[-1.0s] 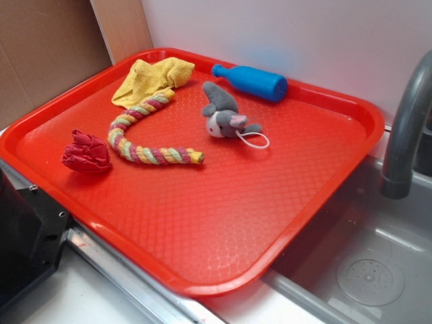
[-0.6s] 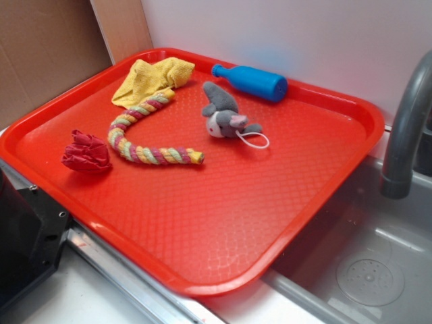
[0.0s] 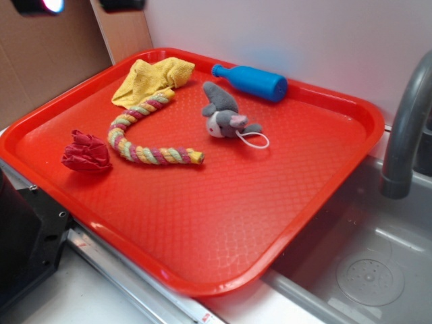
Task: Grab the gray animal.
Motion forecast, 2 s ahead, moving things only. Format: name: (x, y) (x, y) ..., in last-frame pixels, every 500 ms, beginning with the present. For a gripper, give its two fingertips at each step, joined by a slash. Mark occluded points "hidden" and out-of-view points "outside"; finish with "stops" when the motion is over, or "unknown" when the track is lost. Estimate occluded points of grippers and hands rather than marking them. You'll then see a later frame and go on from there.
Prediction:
gray plush animal: (226, 116) (226, 116) (226, 116) (223, 114) (205, 123)
robot's right gripper: (65, 16)/(129, 11) (142, 64)/(202, 50) (183, 104)/(235, 93) (202, 130)/(249, 122) (194, 128)/(230, 123)

